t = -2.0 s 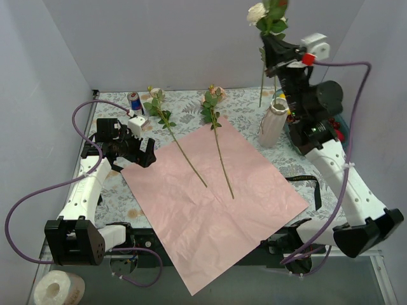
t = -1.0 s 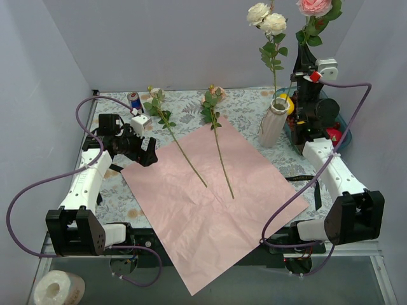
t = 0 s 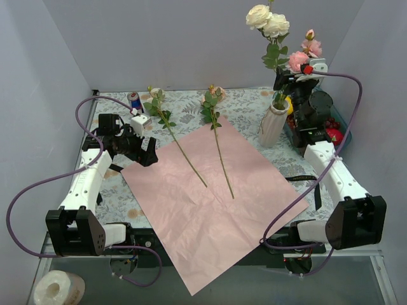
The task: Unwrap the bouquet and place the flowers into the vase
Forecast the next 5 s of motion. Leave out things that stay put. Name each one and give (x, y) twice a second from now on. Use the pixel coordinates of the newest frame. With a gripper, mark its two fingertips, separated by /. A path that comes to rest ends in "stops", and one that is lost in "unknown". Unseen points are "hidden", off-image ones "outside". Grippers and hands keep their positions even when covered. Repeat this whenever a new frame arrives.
peach rose stem: (217, 132) (217, 132) (217, 132) (217, 132) (218, 132) (216, 124) (212, 101) (239, 55) (294, 36) (317, 35) (318, 37)
robot's right gripper: (280, 66)/(301, 64) (229, 93)/(248, 83) (207, 128)/(221, 121) (208, 131)/(218, 127) (215, 132)/(223, 129) (216, 133)/(219, 132) (214, 121)/(214, 121) (226, 37)/(226, 37) (305, 25)/(305, 25) (324, 26)/(324, 26) (326, 24)/(326, 24)

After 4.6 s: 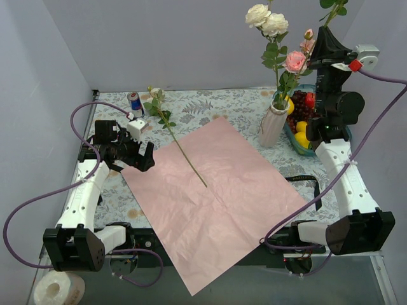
peach rose stem: (320, 35) (318, 38) (310, 46) (300, 54) (303, 68) (306, 82) (315, 85) stops
robot's left gripper: (136, 152)/(154, 163) (136, 154)/(154, 164) (136, 153)/(154, 163) (136, 145)/(155, 156) (137, 144)/(155, 154) (136, 136)/(155, 144) (118, 141)/(139, 144) (116, 144)/(136, 148) stops
robot's right gripper: (325, 26)/(325, 26) (321, 29)/(321, 29) (295, 45)/(311, 44) (275, 48)/(296, 47) (257, 80)/(281, 77) (187, 123)/(203, 109) (166, 140)/(177, 130) (172, 135)/(181, 129) (169, 138)/(177, 133) (170, 141)/(176, 138) (175, 138)/(175, 138)

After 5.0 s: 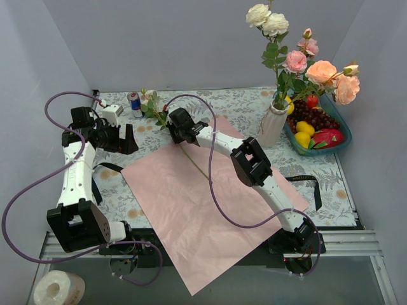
white rose stem: (170, 130) (190, 109) (211, 69) (265, 38) (301, 23) (297, 29) (286, 34) (286, 35) (283, 39) (280, 44) (280, 52)
robot's right gripper: (175, 138)/(175, 138) (197, 109)/(197, 109) (216, 74)/(216, 74) (285, 32)/(285, 32) (295, 27)/(295, 27) (294, 37)/(294, 37) (284, 46)/(284, 46) (289, 38)/(289, 38) (283, 42)/(283, 42) (282, 54)/(284, 54) (283, 55)/(314, 50)

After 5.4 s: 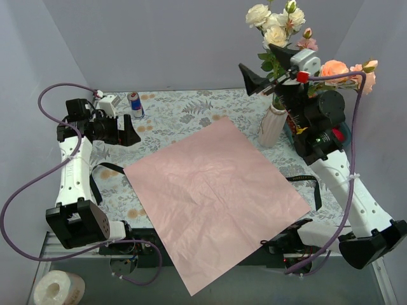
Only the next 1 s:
robot's right gripper: (241, 63)/(268, 45) (216, 157)/(233, 143) (251, 164)/(274, 160)

